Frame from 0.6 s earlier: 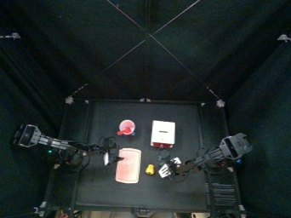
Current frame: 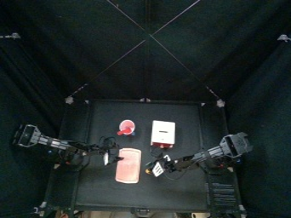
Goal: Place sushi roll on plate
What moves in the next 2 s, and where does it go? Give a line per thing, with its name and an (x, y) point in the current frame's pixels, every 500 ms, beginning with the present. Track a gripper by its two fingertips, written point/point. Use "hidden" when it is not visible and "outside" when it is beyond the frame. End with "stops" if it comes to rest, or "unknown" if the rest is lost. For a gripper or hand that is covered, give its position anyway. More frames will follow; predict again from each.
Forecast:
dark green sushi roll: (151, 169) (143, 168) (136, 167) (133, 167) (131, 167)
robot's right gripper: (147, 169)/(151, 164) (135, 169)/(138, 165) (130, 164)/(134, 161) (130, 162)/(137, 159) (131, 163)/(138, 160)

